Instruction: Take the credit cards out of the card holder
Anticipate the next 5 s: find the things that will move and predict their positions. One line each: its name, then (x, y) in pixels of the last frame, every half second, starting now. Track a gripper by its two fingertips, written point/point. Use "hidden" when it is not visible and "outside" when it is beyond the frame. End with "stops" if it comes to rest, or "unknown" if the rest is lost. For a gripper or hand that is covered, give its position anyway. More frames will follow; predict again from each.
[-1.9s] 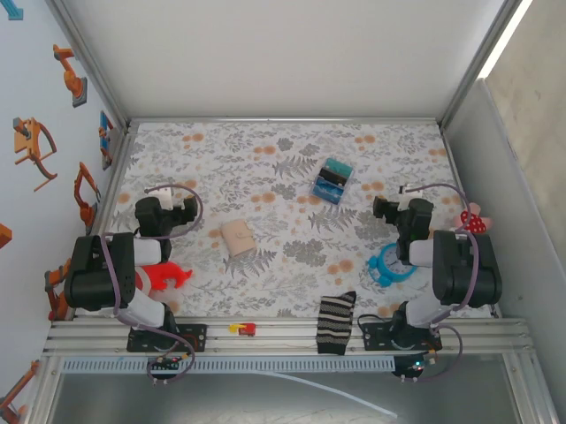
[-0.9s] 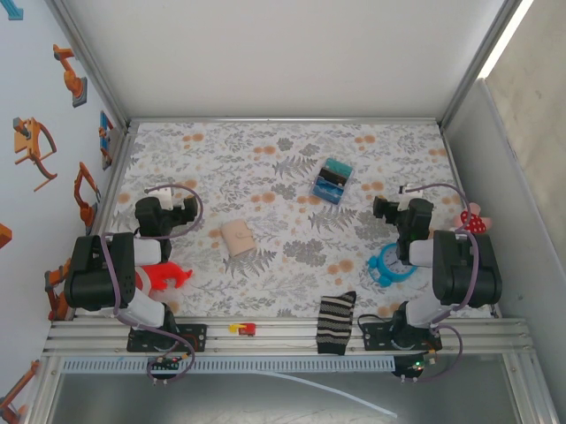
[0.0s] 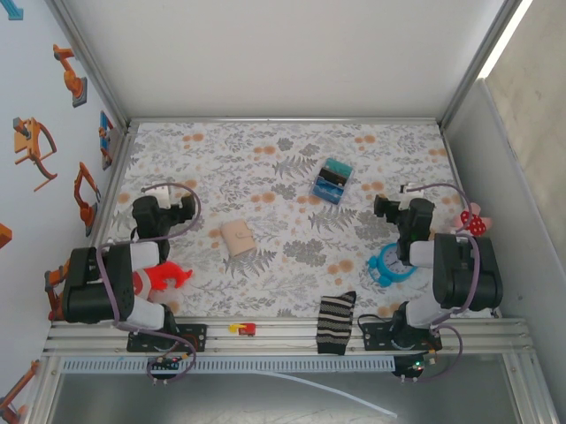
robot's left gripper: (157, 195)/(187, 193) (146, 185)/(176, 176) (180, 211)/(209, 200) (215, 235)/(245, 230) (223, 233)/(252, 229) (225, 236)/(254, 232) (227, 236)/(253, 233) (232, 232)/(254, 231) (241, 229)/(259, 230) (250, 223)/(268, 225) (255, 218)/(272, 222)
robot's right gripper: (384, 193)/(414, 196) (392, 187)/(423, 192) (387, 180)/(419, 186) (369, 181)/(400, 189) (362, 190)/(392, 199) (359, 192)/(389, 201) (357, 193)/(387, 202) (355, 194)/(384, 204) (340, 198)/(367, 209) (313, 209)/(337, 218) (292, 207)/(310, 216)

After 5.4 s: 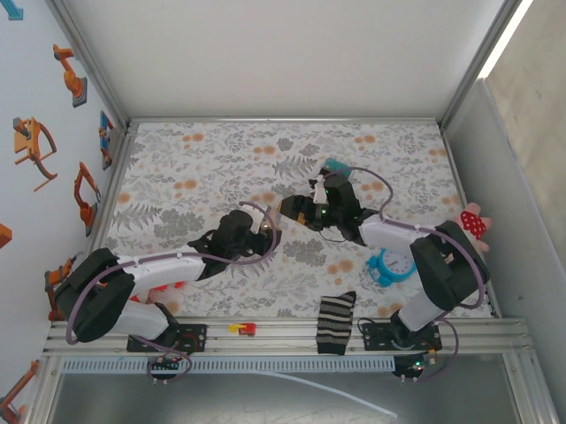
beige card holder: (270, 227) (273, 226) (276, 224) (279, 222) (280, 217) (276, 211) (272, 212) (272, 211) (272, 210) (272, 211) (267, 208)
robot's left gripper: (262, 220)/(279, 227) (267, 221)/(284, 229) (266, 221)/(283, 230) (262, 210)/(287, 224) (230, 199)/(258, 208) (239, 205)/(257, 212) (262, 213)/(271, 220) (270, 213)/(274, 218) (269, 216)/(272, 221) (269, 219)/(271, 221) (264, 217)/(266, 218)
robot's right gripper: (278, 206)/(291, 214) (267, 208)/(280, 213) (272, 212)/(273, 213) (274, 210)/(276, 210) (285, 200)/(287, 200) (273, 191)/(274, 191) (271, 193)/(272, 193) (271, 190)/(272, 190) (271, 191)/(272, 190) (271, 193)/(273, 192) (287, 189)/(298, 188)

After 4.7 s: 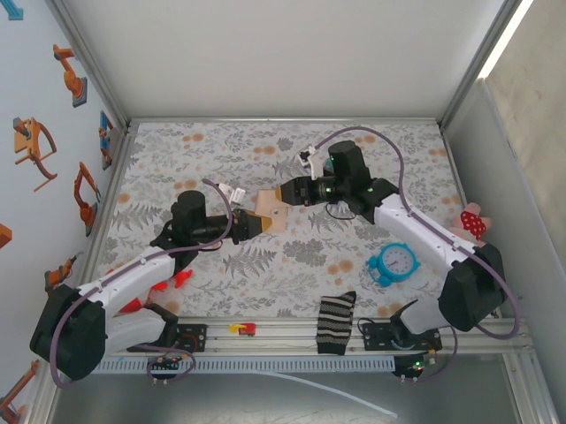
beige card holder: (272, 211) (264, 207) (264, 204) (264, 203) (264, 201) (263, 200) (263, 200) stops
robot's left gripper: (269, 218)/(270, 220) (261, 213)/(264, 214) (261, 210)/(264, 211) (262, 209)/(265, 210) (262, 208)/(265, 209) (262, 206)/(264, 207) stops
robot's right gripper: (275, 190)/(282, 189) (285, 195)/(295, 195) (270, 197)/(280, 196) (260, 195)/(271, 195) (259, 196)/(271, 196) (263, 197)/(273, 197) (265, 196)/(267, 196) (266, 196)/(266, 196) (267, 195)/(267, 195) (269, 194)/(269, 194) (276, 192)/(276, 192)

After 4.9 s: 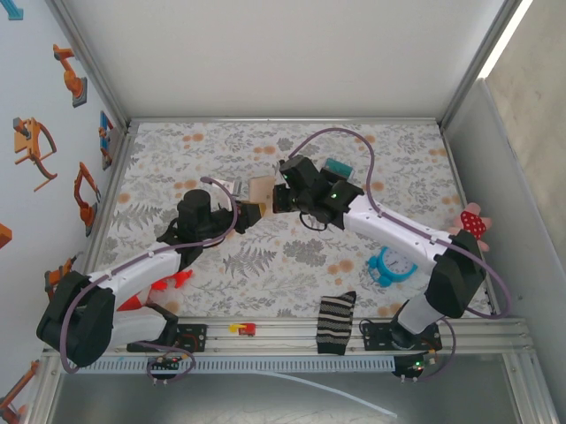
beige card holder: (262, 196) (262, 195) (262, 196) (264, 199) (265, 204) (267, 207) (269, 208) (271, 205) (273, 201) stops
robot's left gripper: (262, 203)/(264, 204) (261, 201)/(263, 202) (259, 200)/(261, 202) (262, 206)/(263, 208) (262, 211)/(263, 214) (264, 216)/(265, 219) (265, 217)/(266, 220) (270, 213)/(270, 216) (272, 209)/(272, 212) (266, 198)/(274, 208) (265, 198)/(277, 207)
robot's right gripper: (275, 192)/(275, 192) (286, 190)/(286, 190) (289, 185)/(289, 185) (287, 189)/(295, 188) (289, 191)/(298, 188) (294, 197)/(302, 191) (288, 204)/(293, 197) (284, 204)/(287, 200) (285, 199)/(285, 199) (287, 201)/(287, 200) (292, 198)/(292, 197)

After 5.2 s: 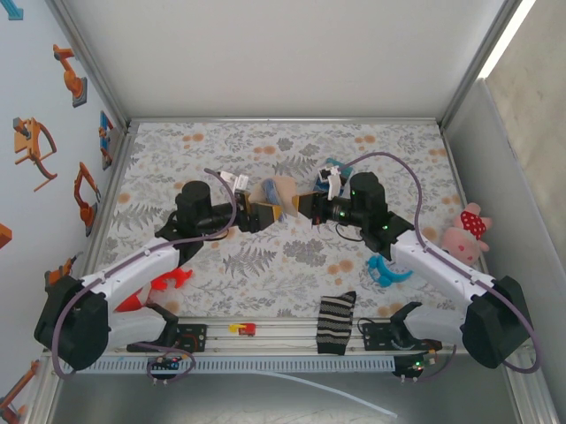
beige card holder: (276, 198) (279, 199) (279, 199) (279, 201) (280, 203) (282, 205) (283, 205) (284, 206) stops
robot's left gripper: (268, 199)/(280, 208) (274, 202)/(282, 207) (275, 205)/(279, 208) (273, 208)/(274, 209) (270, 208)/(271, 208) (270, 212)/(270, 213) (270, 214)/(271, 214) stops
robot's right gripper: (293, 196)/(293, 196) (295, 195)/(295, 195) (295, 194)/(296, 194) (295, 199)/(296, 199) (282, 215)/(296, 201) (278, 221)/(293, 204) (280, 217)/(293, 203) (286, 210)/(295, 202) (290, 204)/(300, 195) (292, 200)/(303, 192) (302, 195)/(313, 186)

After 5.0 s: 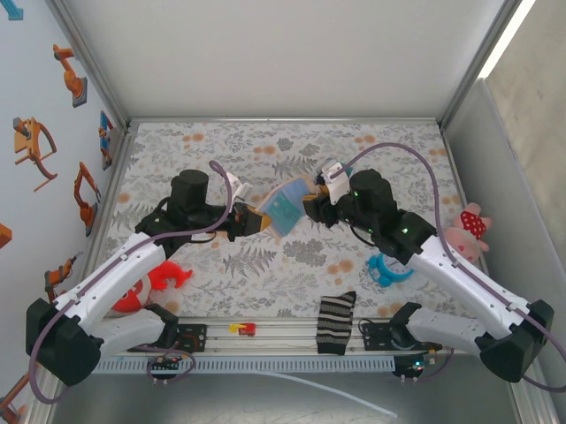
beige card holder: (287, 204) (287, 208) (288, 209) (288, 211) (289, 212) (289, 212) (289, 210) (285, 206) (279, 206) (270, 218) (273, 225)
robot's left gripper: (269, 218)/(269, 219) (270, 220)/(270, 221) (271, 220)/(271, 221) (272, 220)/(273, 221) (272, 220)/(273, 220) (273, 220)/(273, 220) (274, 218)/(274, 219) (278, 206)/(283, 211) (277, 207)/(279, 207) (262, 214)/(265, 215) (263, 226)/(266, 227)
robot's right gripper: (303, 194)/(314, 186) (295, 208)/(312, 192) (290, 212)/(308, 195) (285, 222)/(301, 203) (283, 223)/(299, 205) (283, 224)/(297, 206) (291, 211)/(295, 208) (288, 205)/(290, 204) (286, 203)/(291, 201) (304, 203)/(320, 200) (293, 208)/(298, 207)

